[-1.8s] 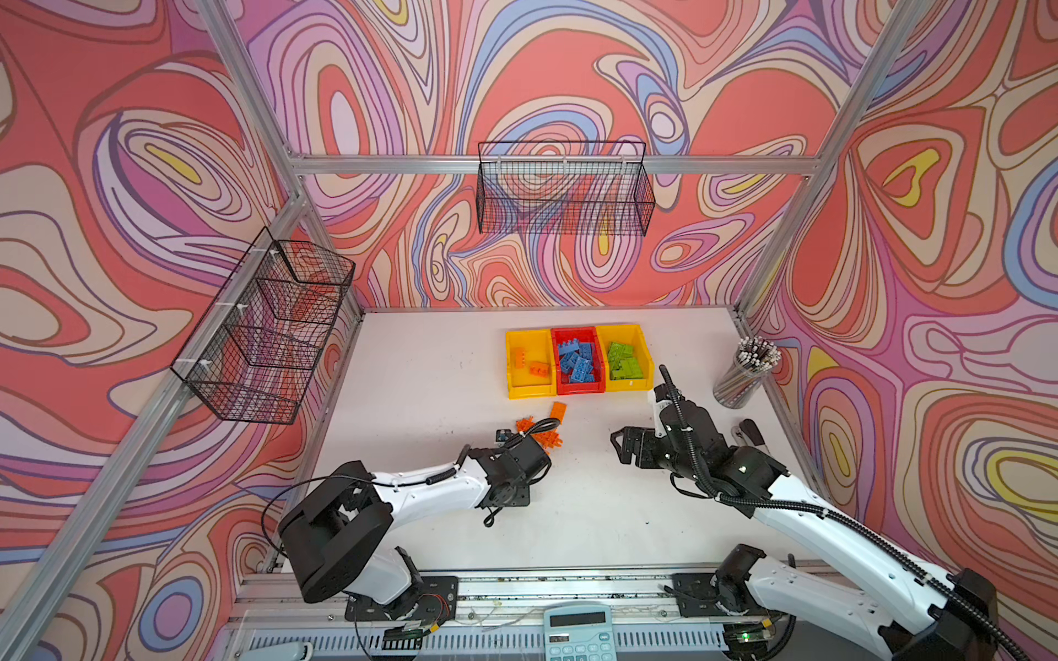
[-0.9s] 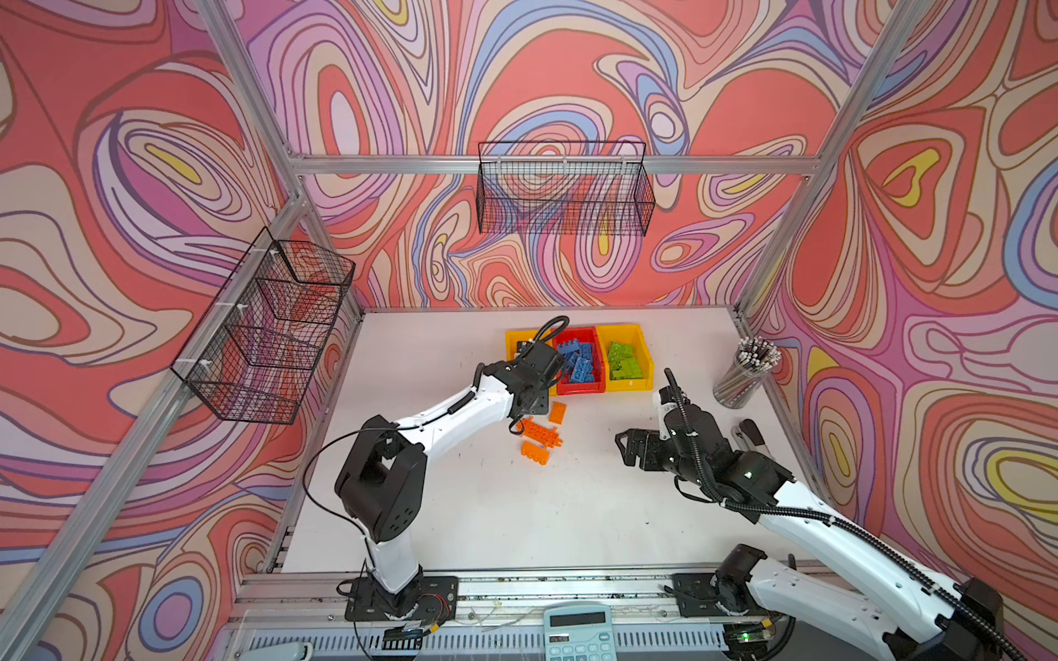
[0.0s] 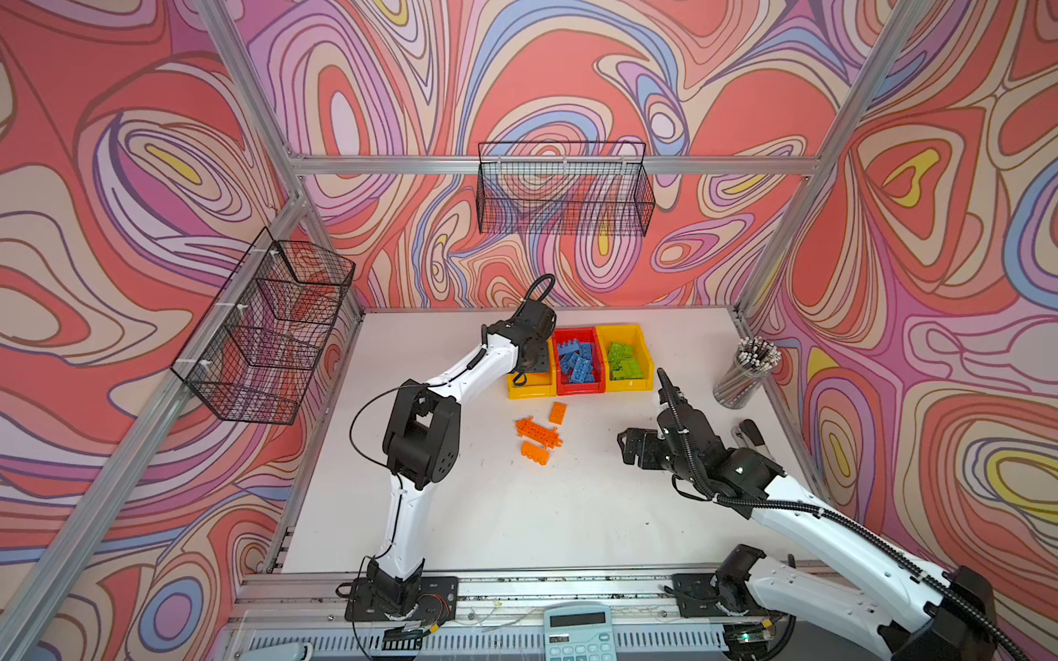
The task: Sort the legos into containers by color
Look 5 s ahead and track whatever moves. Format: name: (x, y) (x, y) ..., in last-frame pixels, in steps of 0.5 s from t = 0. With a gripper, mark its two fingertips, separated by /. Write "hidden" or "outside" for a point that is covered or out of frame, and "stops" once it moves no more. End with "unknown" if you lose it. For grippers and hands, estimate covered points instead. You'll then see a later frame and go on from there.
left gripper: (527, 364)/(541, 365) (526, 360)/(541, 362) (521, 362)/(547, 364) (512, 365)/(537, 369) (501, 379)/(526, 386) (511, 391)/(535, 399) (523, 438)/(548, 447) (529, 449)/(554, 456) (526, 449)/(550, 454) (525, 451)/(542, 454) (524, 430)/(539, 434)

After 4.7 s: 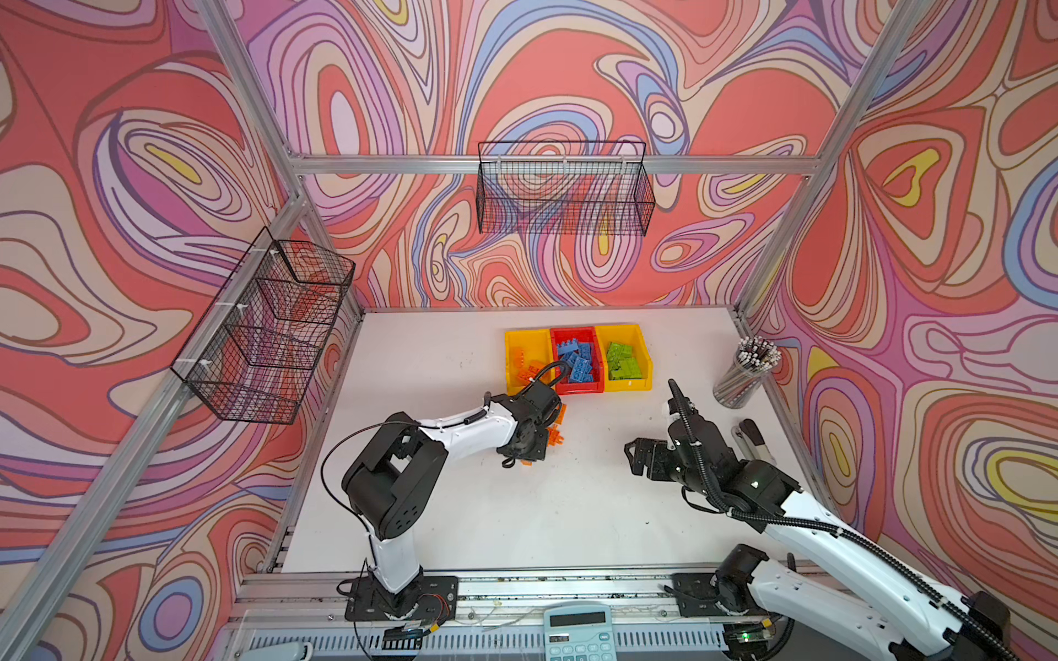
orange lego brick: (529, 453) hidden hidden hidden (531, 369) hidden (527, 360) (527, 360) hidden hidden hidden
long orange lego piece: (541, 430) (541, 430) (541, 430) (541, 430) (541, 430) (541, 430) (539, 429) (533, 427) (523, 425) (517, 426) (515, 420)
left gripper: (524, 451)/(539, 454) (525, 417)/(540, 420) (526, 382)/(540, 385) (525, 366)/(545, 368) (523, 372)/(548, 374) (525, 411)/(550, 413) (531, 434)/(556, 435) (526, 425)/(548, 424) (517, 421)/(535, 423) (511, 422)/(526, 426) (510, 415)/(525, 419)
right gripper: (625, 446)/(633, 473) (623, 442)/(631, 468) (620, 437)/(629, 464) (620, 432)/(627, 458) (619, 425)/(626, 452) (618, 423)/(626, 449) (620, 426)/(629, 452) stops

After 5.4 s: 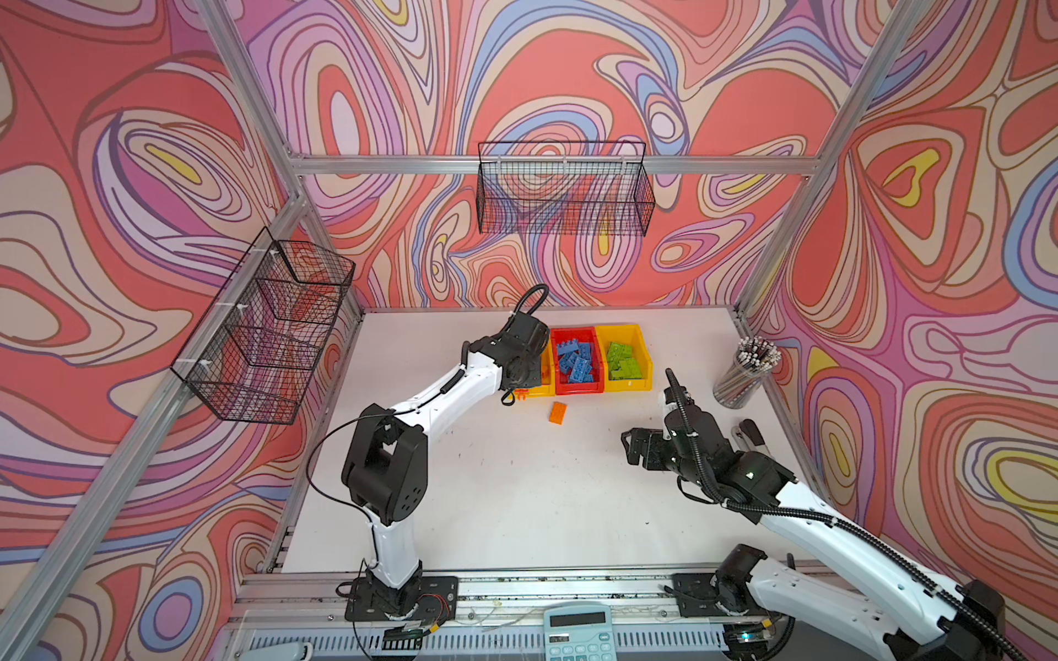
flat orange lego brick: (557, 411) (557, 411) (557, 411) hidden hidden hidden hidden hidden hidden (532, 357) (532, 357)
left gripper: (519, 378)/(534, 382) (522, 359)/(546, 360) (517, 365)/(542, 367) (538, 411)/(562, 416) (549, 421)/(572, 428) (549, 415)/(569, 420) (548, 414)/(563, 418) (540, 396)/(555, 399) (526, 361)/(541, 365) (513, 369)/(534, 372) (472, 390)/(508, 394)
right gripper: (622, 435)/(630, 463) (628, 440)/(636, 468) (625, 441)/(633, 468) (617, 435)/(627, 461) (617, 432)/(627, 458) (620, 431)/(628, 458) (619, 431)/(628, 458) (617, 430)/(625, 456) (619, 430)/(628, 457) (614, 428)/(622, 455) (614, 420)/(641, 435)

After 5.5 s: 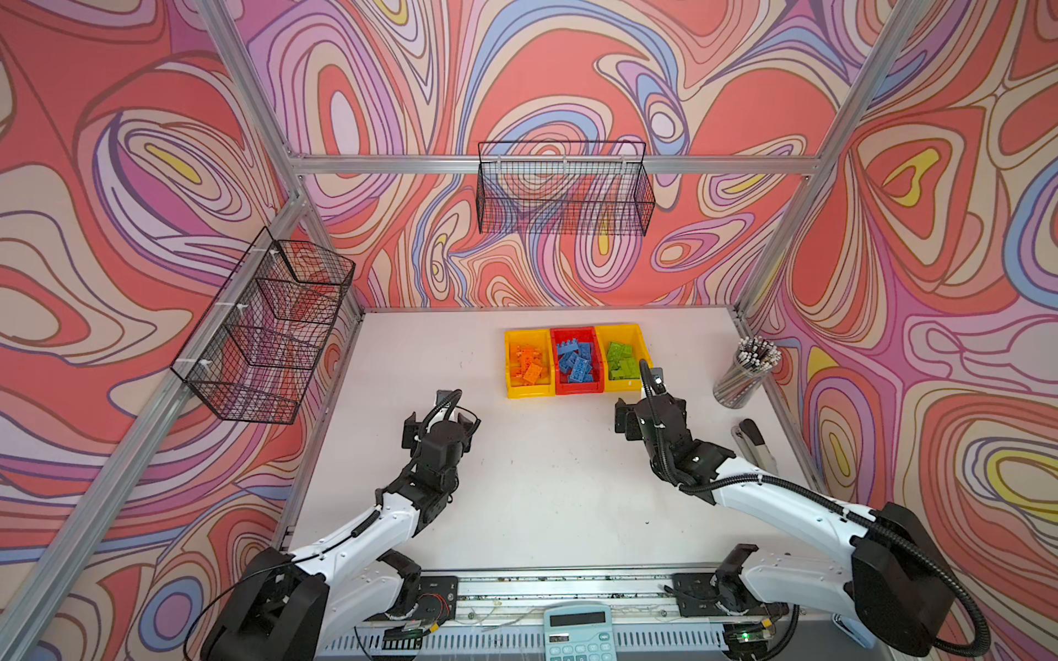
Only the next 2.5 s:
left gripper: (412, 421)/(469, 425) (392, 410)/(450, 408) stops
right gripper: (618, 407)/(676, 403) (653, 385)/(712, 388) (668, 393)/(724, 400) stops

